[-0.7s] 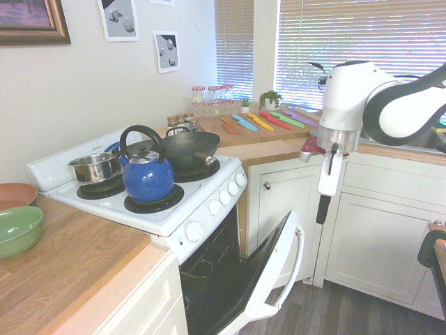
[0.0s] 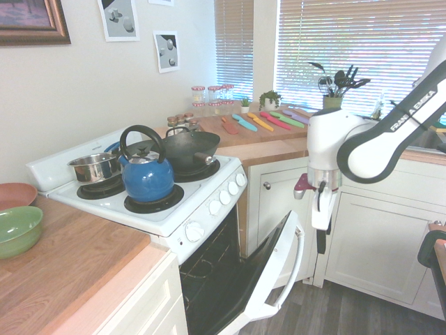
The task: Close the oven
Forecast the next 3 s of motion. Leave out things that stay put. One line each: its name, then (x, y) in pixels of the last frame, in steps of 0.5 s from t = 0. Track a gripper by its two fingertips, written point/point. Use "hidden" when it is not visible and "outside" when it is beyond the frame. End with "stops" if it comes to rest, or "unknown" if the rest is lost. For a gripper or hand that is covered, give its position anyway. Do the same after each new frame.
white oven door: (259, 284) (259, 284) (259, 284) (253, 285) (239, 287) (221, 287) (215, 284)
robot gripper: (321, 253)/(328, 234) (310, 275)/(318, 254) (293, 279)/(303, 258) (278, 280)/(289, 259) (258, 279)/(269, 258) (225, 267)/(238, 249) (204, 257)/(218, 239)

